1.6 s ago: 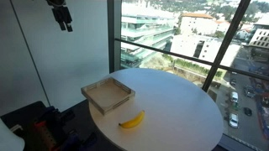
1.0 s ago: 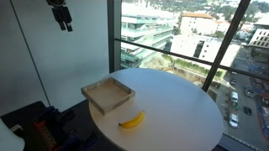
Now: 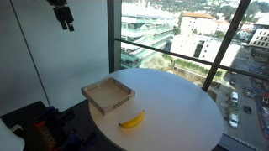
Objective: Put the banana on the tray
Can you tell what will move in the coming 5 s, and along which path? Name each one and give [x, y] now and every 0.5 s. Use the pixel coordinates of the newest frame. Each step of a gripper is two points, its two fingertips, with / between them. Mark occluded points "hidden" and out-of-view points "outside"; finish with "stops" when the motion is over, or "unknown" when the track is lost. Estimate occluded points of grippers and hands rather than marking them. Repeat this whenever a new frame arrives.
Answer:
gripper: [72, 31]/[66, 30] [74, 31]/[69, 28] [75, 32]/[70, 27] [75, 34]/[70, 28] [76, 36]/[72, 30] [81, 40]/[77, 34] [85, 44]/[82, 38] [93, 48]/[90, 42] [101, 53]/[98, 47] [108, 60]/[104, 53] [113, 68]/[108, 60]

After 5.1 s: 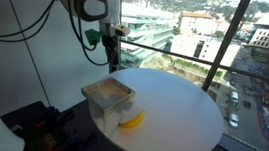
gripper: [113, 70]/[109, 62] [116, 77]/[112, 69] [116, 78]/[112, 69] [116, 78]/[112, 69] [118, 78]/[114, 70] [124, 81]/[121, 72] [130, 86]/[126, 77] [134, 91]/[130, 82] [136, 95]/[133, 86] [137, 101]/[134, 92] [137, 108]/[134, 98]

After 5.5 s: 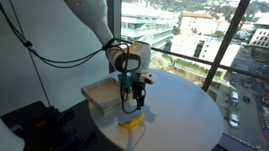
gripper: [138, 109]/[134, 99] [139, 109]/[133, 99] [140, 109]/[133, 99] [139, 110]/[132, 100] [139, 115]/[132, 105] [139, 118]/[132, 108] [139, 118]/[133, 108] [139, 118]/[133, 108] [139, 118]/[132, 108] [140, 120]/[134, 110] [139, 123]/[133, 113]

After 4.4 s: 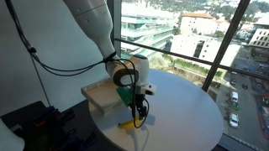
yellow banana: [133, 121] [133, 121] [133, 121] [133, 121] [134, 122] [134, 122] [134, 122] [133, 121] [134, 118] [134, 115] [133, 111]
gripper: [140, 119]/[134, 109] [139, 123]/[133, 113] [139, 125]/[132, 115] [139, 127]/[132, 116] [137, 126]/[133, 119] [137, 125]/[134, 121] [136, 125]/[133, 121] [135, 125]/[132, 120] [137, 122]/[134, 118] [138, 119]/[135, 115] [135, 117]/[132, 112]

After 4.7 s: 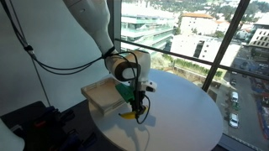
yellow banana: [134, 114] [133, 109] [132, 105] [130, 101] [128, 99] [125, 95] [121, 92] [117, 89] [115, 88] [113, 86] [111, 85]
gripper: [137, 118]/[134, 114] [135, 114]/[132, 110] [134, 109]/[131, 104] [134, 106]/[130, 101] [131, 103]/[128, 99] [128, 99]/[125, 96] [124, 95]/[121, 92] [121, 92]/[118, 89] [119, 90]/[116, 87] [118, 88]/[114, 85] [116, 86]/[113, 84]

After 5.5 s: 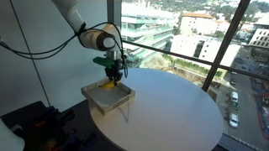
yellow banana: [109, 84] [108, 84] [107, 85] [107, 86] [106, 87] [106, 89] [106, 92] [106, 94] [106, 95] [106, 96] [109, 98]
gripper: [115, 86]/[112, 84] [114, 85]/[110, 83] [113, 86]/[109, 84] [112, 87]/[108, 85] [112, 88]/[107, 86] [112, 90]/[108, 88] [112, 93]/[107, 91] [111, 95]/[107, 93] [112, 96]/[108, 94] stops

